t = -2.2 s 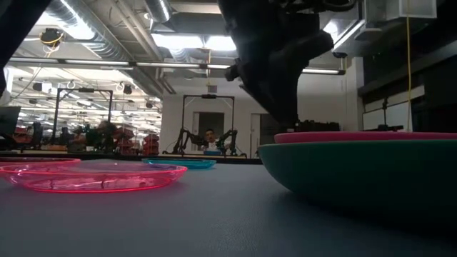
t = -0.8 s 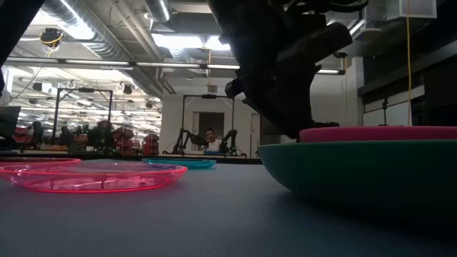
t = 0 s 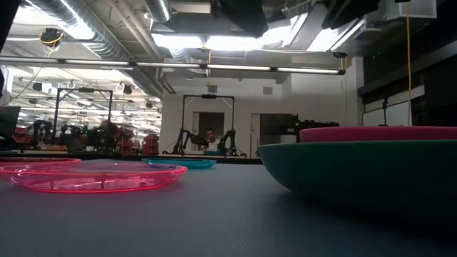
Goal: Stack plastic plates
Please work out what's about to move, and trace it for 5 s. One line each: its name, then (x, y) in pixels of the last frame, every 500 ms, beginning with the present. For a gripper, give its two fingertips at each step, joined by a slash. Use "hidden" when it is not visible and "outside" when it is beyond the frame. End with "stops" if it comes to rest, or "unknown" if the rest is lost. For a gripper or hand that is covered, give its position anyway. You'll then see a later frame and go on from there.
robot's left gripper: (260, 35)/(263, 30) (211, 16)/(212, 11) (183, 59)/(182, 53) (175, 83)/(173, 78) (178, 85)/(176, 80) stops
robot's right gripper: (328, 30)/(323, 30) (324, 56)/(320, 55) (339, 109)/(334, 109) (356, 137)/(351, 137) (356, 151)/(351, 151) (352, 164)/(347, 163) (356, 173)/(351, 172) (356, 173)/(352, 173) (355, 173)/(353, 173) (354, 172)/(353, 172) (335, 158)/(335, 158)

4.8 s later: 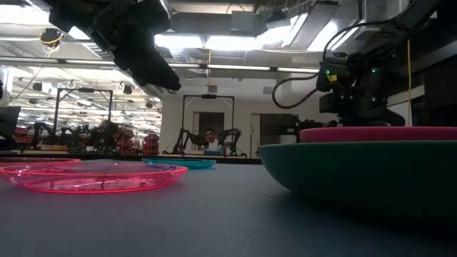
translucent blue plate: hidden hidden (311, 143) (303, 134) (298, 124) (298, 118) (303, 111) (309, 100) (336, 80) (389, 53) (423, 53)
robot's right gripper: (342, 163)/(342, 163) (326, 150)/(326, 150) (312, 133)/(312, 133) (299, 113)/(299, 113) (292, 101)/(292, 101) (291, 95)/(291, 95) (291, 87)/(291, 87) (293, 76)/(293, 76) (299, 64)/(299, 64) (329, 42)/(329, 42) (357, 39)/(357, 39)

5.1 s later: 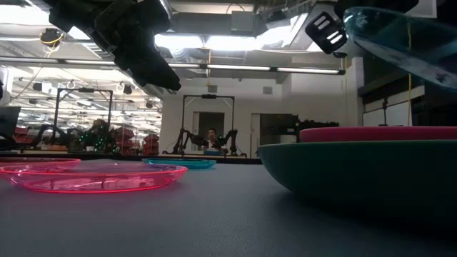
translucent blue plate: (429, 54) (427, 101) (410, 119) (399, 123) hidden hidden hidden hidden hidden hidden hidden
robot's left gripper: (180, 87)/(178, 82) (180, 87)/(178, 82) (180, 87)/(178, 82) (180, 87)/(178, 82) (180, 87)/(178, 82) (180, 87)/(178, 82) (186, 81)/(185, 76) (200, 69)/(201, 65) (201, 75)/(203, 71) (203, 95)/(205, 93) (198, 147)/(199, 147)
robot's right gripper: (362, 37)/(362, 37) (368, 72)/(368, 72) (358, 110)/(358, 110) (348, 114)/(348, 114) (354, 112)/(343, 115) (354, 112)/(343, 115) (353, 112)/(342, 115) (343, 105)/(333, 108) (325, 83)/(315, 84) (293, 81)/(286, 82) (285, 85)/(280, 85)

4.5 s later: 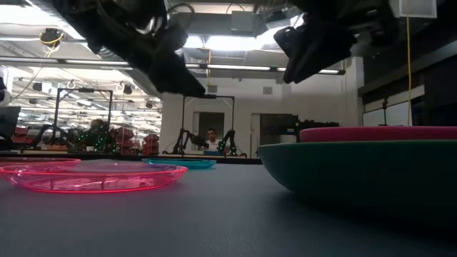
translucent blue plate: (179, 163) (179, 163) (179, 163) (179, 163) (179, 163) (182, 162) (196, 158) (212, 147) (215, 142) (212, 140) (211, 139)
robot's left gripper: (203, 95)/(205, 93) (198, 147)/(199, 147) (192, 162)/(193, 164) (185, 166)/(186, 168) (184, 167)/(185, 168) (189, 164)/(189, 165) (204, 153)/(204, 153) (220, 132)/(220, 132) (221, 124)/(221, 124) stops
robot's right gripper: (293, 81)/(286, 82) (285, 85)/(280, 85) (286, 86)/(281, 86) (286, 86)/(281, 86) (286, 86)/(281, 86) (286, 86)/(281, 86) (282, 89)/(277, 89) (272, 88)/(271, 86) (269, 96)/(269, 95) (263, 94)/(264, 95) (262, 94)/(264, 94)

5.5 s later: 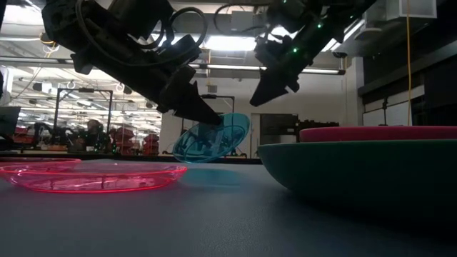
translucent blue plate: (211, 138) (211, 138) (209, 133) (212, 129) stops
robot's left gripper: (220, 122)/(220, 122) (220, 122)/(220, 122) (217, 120)/(217, 120) (222, 111)/(222, 111) (221, 114)/(221, 114) stops
robot's right gripper: (253, 104)/(255, 105) (251, 113)/(254, 114) stops

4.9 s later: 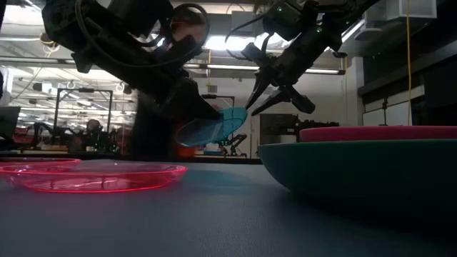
translucent blue plate: (211, 127) (213, 125) (215, 122) (217, 119) (217, 116) (215, 113) (216, 114) (219, 116) (228, 113) (242, 77) (323, 75)
robot's left gripper: (219, 116)/(219, 116) (219, 115)/(219, 115) (221, 111)/(221, 111) (223, 108)/(223, 108) (223, 108)/(223, 108) (223, 108)/(223, 108) (224, 107)/(225, 109) (224, 106)/(227, 109) (226, 98)/(227, 101) (222, 92)/(223, 93) (213, 83)/(211, 82)
robot's right gripper: (247, 109)/(252, 114) (247, 110)/(252, 114) (248, 110)/(253, 114) (247, 110)/(252, 114) (248, 110)/(252, 114) (250, 112)/(250, 112) (251, 112)/(251, 112) (251, 113)/(251, 113) (256, 108)/(256, 108) (259, 84)/(259, 84) (306, 89)/(306, 89)

